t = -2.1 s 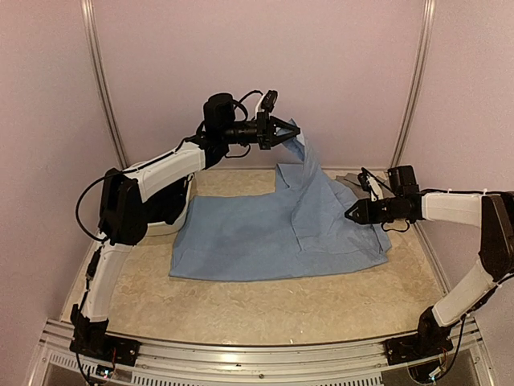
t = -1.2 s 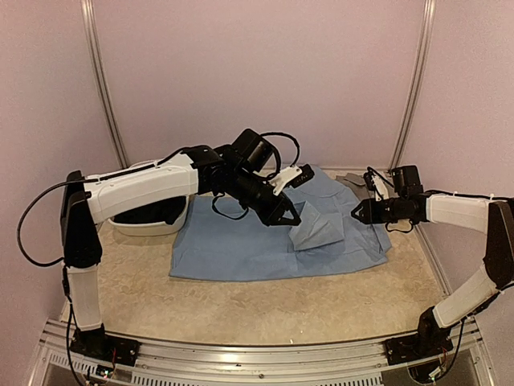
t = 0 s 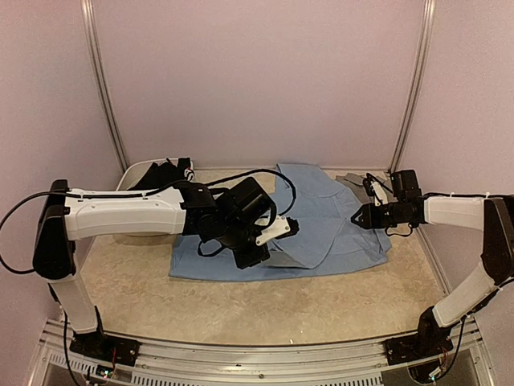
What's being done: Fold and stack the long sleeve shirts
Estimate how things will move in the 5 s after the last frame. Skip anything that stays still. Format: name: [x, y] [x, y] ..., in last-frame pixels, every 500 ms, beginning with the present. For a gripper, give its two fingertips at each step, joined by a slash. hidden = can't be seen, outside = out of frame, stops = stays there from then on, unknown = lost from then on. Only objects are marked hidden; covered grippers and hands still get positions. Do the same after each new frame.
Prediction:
robot's left gripper: [264, 254]/[264, 255] [233, 263]/[234, 263] [248, 264]/[248, 265] [253, 264]/[253, 265] [256, 261]/[256, 261] [253, 262]/[254, 263] [254, 261]/[254, 261] [254, 261]/[254, 261] [253, 261]/[254, 262] [230, 219]/[249, 234] [210, 194]/[229, 189]
robot's right gripper: [352, 219]/[359, 220] [350, 223]/[357, 223] [341, 227]/[348, 227] [303, 268]/[311, 255] [273, 281]/[284, 265] [265, 284]/[275, 268] [269, 287]/[278, 273] [267, 282]/[273, 274] [271, 276]/[271, 276] [271, 267]/[271, 267] [265, 232]/[265, 232]

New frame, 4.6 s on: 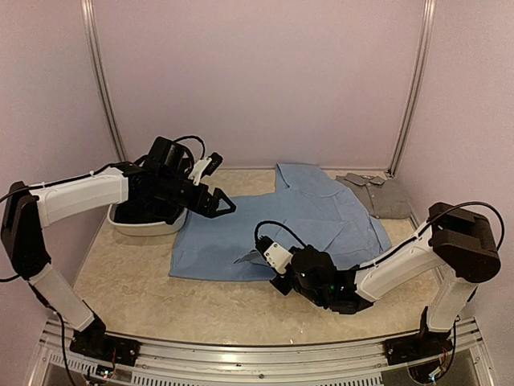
robot's left gripper: [216, 203]/[236, 210] [210, 199]/[228, 191] [217, 235]/[231, 216] [227, 254]/[234, 228] [237, 257]/[240, 230] [245, 250]/[246, 232] [246, 244]/[246, 235] [247, 241]/[247, 240] [244, 231]/[244, 231] [247, 204]/[247, 204] [235, 229]/[235, 229]
robot's right gripper: [268, 258]/[268, 257] [265, 235]/[266, 235] [264, 249]/[264, 249] [262, 250]/[263, 250] [261, 251]/[261, 251] [261, 254]/[262, 253] [260, 256]/[260, 256] [259, 257]/[259, 257] [248, 270]/[269, 250] [285, 227]/[313, 213] [319, 214]/[346, 207]

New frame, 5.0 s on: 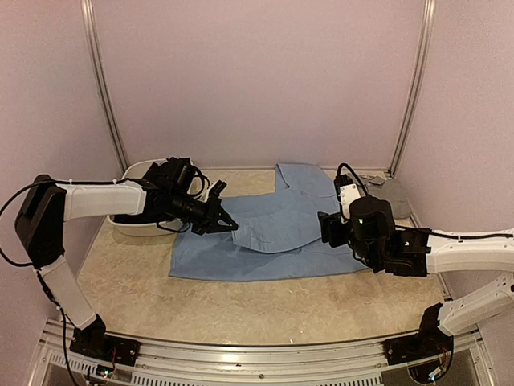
robot's left gripper: [236, 227]/[236, 227] [225, 220]/[226, 220] [221, 212]/[221, 212] [211, 210]/[211, 210] [202, 218]/[202, 218] [201, 219]/[201, 219] [198, 202]/[199, 202] [200, 196]/[201, 196] [204, 200]/[205, 199] [205, 195]/[205, 194] [197, 201]/[198, 201]
robot's right gripper: [319, 214]/[346, 207] [326, 221]/[352, 216] [328, 230]/[352, 226] [327, 232]/[351, 228] [325, 239]/[348, 233] [323, 243]/[345, 237] [328, 241]/[350, 236] [337, 247]/[358, 243] [338, 243]/[357, 243] [335, 258]/[355, 257] [336, 256]/[356, 255]

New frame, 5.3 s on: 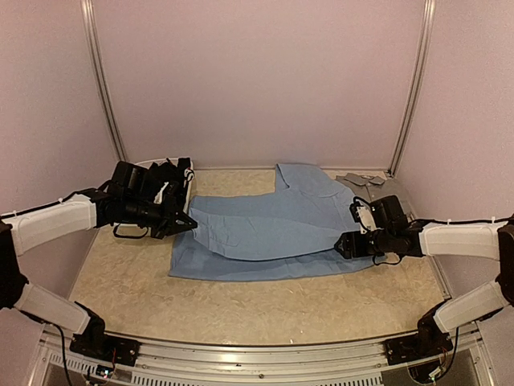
blue long sleeve shirt: [279, 232] [279, 232] [280, 233] [280, 233] [279, 233] [279, 233] [279, 233] [279, 233] [279, 233] [279, 237] [278, 254]
robot's left gripper: [195, 225]/[196, 224] [199, 235]/[200, 235] [206, 243]/[206, 243] [204, 246]/[205, 245] [187, 259]/[198, 254] [186, 225]/[208, 219] [223, 248]/[246, 267] [202, 265]/[216, 290] [206, 273]/[210, 281] [212, 284]/[212, 284] [219, 317]/[219, 317]
robot's right gripper: [335, 247]/[355, 245] [337, 249]/[356, 245] [334, 238]/[353, 234] [332, 247]/[349, 245] [330, 247]/[346, 244] [332, 228]/[349, 226] [350, 242]/[373, 243] [365, 251]/[387, 256] [369, 260]/[381, 266] [373, 259]/[373, 259] [378, 267]/[378, 267]

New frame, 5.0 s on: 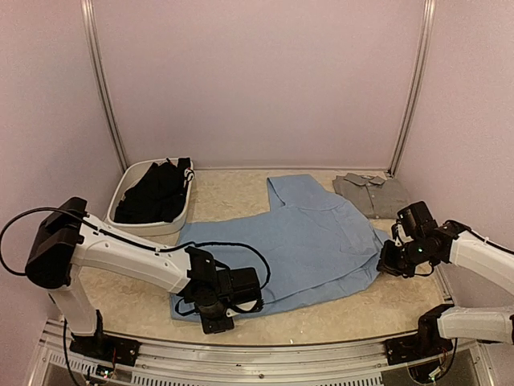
blue long sleeve shirt: [278, 256] [282, 265] [283, 268] stops
robot's left gripper: [220, 321]/[220, 321] [223, 330]/[223, 331] [215, 294]/[229, 326] [234, 240]/[256, 254] [252, 200]/[269, 196] [267, 215]/[283, 210] [270, 222]/[285, 218] [267, 226]/[282, 221] [262, 220]/[277, 215] [256, 216]/[272, 210] [250, 201]/[267, 195]
robot's right gripper: [378, 268]/[379, 268] [390, 278]/[394, 279] [374, 250]/[393, 256] [324, 199]/[340, 199] [311, 194]/[326, 191] [321, 189]/[334, 188] [319, 193]/[330, 192] [317, 194]/[324, 193] [320, 196]/[320, 196] [324, 171]/[325, 171] [330, 194]/[330, 194]

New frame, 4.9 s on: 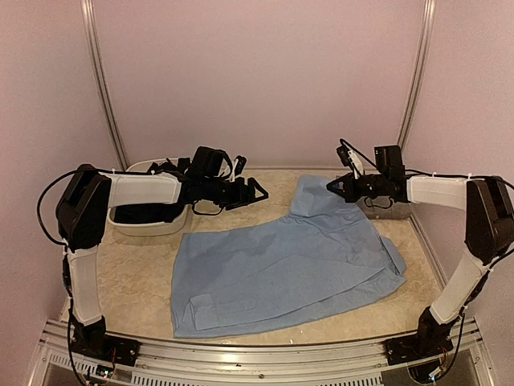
blue long sleeve shirt: [286, 267] [286, 271] [286, 273] [286, 272] [286, 272] [286, 272] [286, 272] [286, 270] [288, 272] [292, 275] [292, 278]
robot's left gripper: [250, 202]/[267, 196] [254, 205]/[271, 200] [260, 209]/[277, 206] [232, 217]/[250, 227] [204, 217]/[217, 230] [205, 230]/[212, 237] [207, 233]/[209, 235] [215, 228]/[215, 228] [213, 243]/[214, 243] [216, 261]/[216, 261] [211, 268]/[214, 274]
robot's right gripper: [328, 187]/[328, 187] [339, 228]/[340, 228] [339, 244]/[339, 244] [346, 223]/[346, 223] [354, 227]/[355, 227] [356, 227]/[356, 227] [356, 227]/[356, 227] [356, 224]/[356, 224] [362, 217]/[362, 217] [367, 218]/[368, 218] [368, 230]/[368, 230]

